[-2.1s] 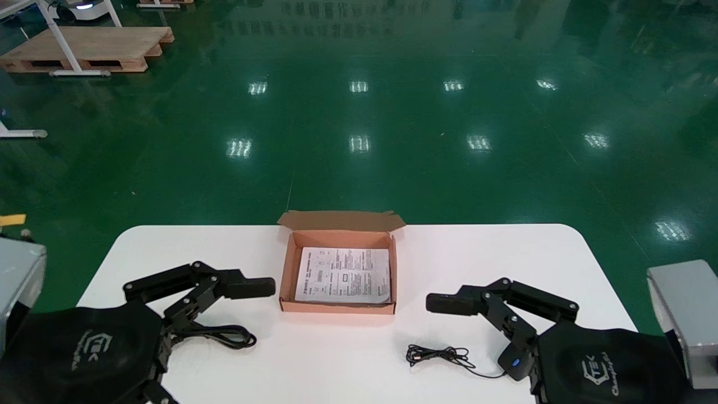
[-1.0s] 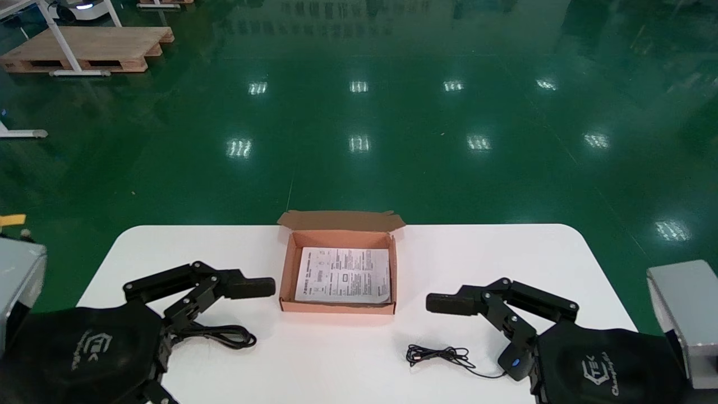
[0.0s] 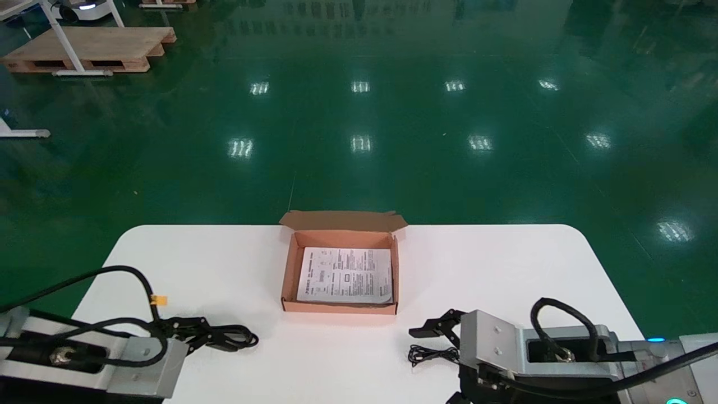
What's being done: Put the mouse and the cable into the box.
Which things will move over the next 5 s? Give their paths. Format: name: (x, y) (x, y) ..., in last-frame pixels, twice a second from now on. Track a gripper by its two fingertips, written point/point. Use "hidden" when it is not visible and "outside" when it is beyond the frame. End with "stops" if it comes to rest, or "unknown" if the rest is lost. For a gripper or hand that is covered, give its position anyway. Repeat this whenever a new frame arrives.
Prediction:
left gripper: (238, 342)/(206, 403) (229, 324)/(202, 403) (212, 306)/(199, 365) (215, 309)/(203, 359) (217, 311)/(205, 359) (217, 311)/(205, 359) (217, 311)/(206, 359) (217, 312)/(206, 357) (214, 317)/(207, 351) (211, 323)/(207, 345) (209, 329)/(208, 338)
right gripper: (409, 332)/(420, 403) (405, 350)/(416, 403) (410, 360)/(420, 403) (416, 364)/(424, 403) (413, 352)/(418, 402) (426, 342)/(422, 389) (438, 336)/(428, 377) (438, 338)/(429, 377) (437, 341)/(430, 371) (436, 346)/(430, 364) (434, 350)/(431, 357)

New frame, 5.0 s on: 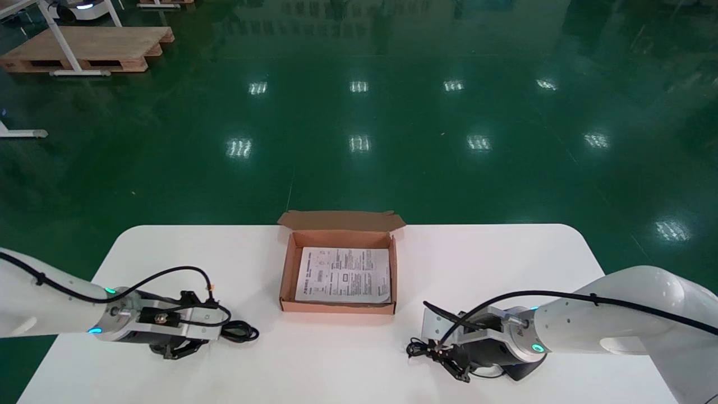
black bundled power cable: (206, 330) (206, 330) (245, 296) (283, 262) (321, 228) (348, 265) (340, 262) (340, 266) (356, 278) stops
black wired mouse: (523, 357) (523, 357) (507, 328) (491, 299) (475, 270) (501, 275) (472, 248) (461, 270) (514, 250) (427, 251) (345, 257)
left gripper: (209, 329)/(208, 338) (209, 329)/(208, 338) (246, 294)/(244, 303) (283, 260)/(281, 269) (320, 226)/(317, 235) (353, 260)/(350, 269) (347, 255)/(342, 269) (352, 247)/(340, 283) (331, 226)/(315, 269) (195, 160)/(182, 205) (197, 161)/(184, 208)
right gripper: (434, 350)/(431, 357) (434, 350)/(431, 357) (452, 297)/(449, 304) (469, 244)/(467, 251) (487, 191)/(485, 198) (487, 191)/(485, 198) (487, 191)/(485, 198) (487, 191)/(485, 198) (486, 190)/(484, 196) (429, 182)/(427, 189) (331, 196)/(329, 203)

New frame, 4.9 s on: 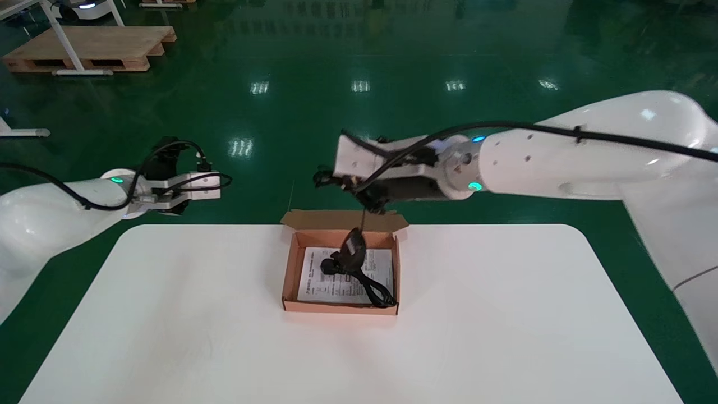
black wired mouse: (352, 250) (317, 286) (335, 287) stops
left gripper: (196, 160)/(183, 208) (201, 162)/(187, 209) (201, 162)/(187, 209) (201, 162)/(187, 209) (201, 162)/(187, 209) (201, 162)/(187, 209) (201, 162)/(187, 209) (228, 192)/(239, 239) (256, 214)/(284, 259) (265, 241)/(281, 303) (269, 271)/(269, 353)
right gripper: (344, 181)/(342, 187) (277, 259)/(276, 267) (343, 254)/(341, 263) (349, 250)/(346, 273) (350, 235)/(346, 285) (350, 252)/(338, 308) (349, 270)/(330, 330) (370, 277)/(348, 351) (414, 296)/(412, 394) (425, 301)/(428, 403) (426, 302)/(431, 403)

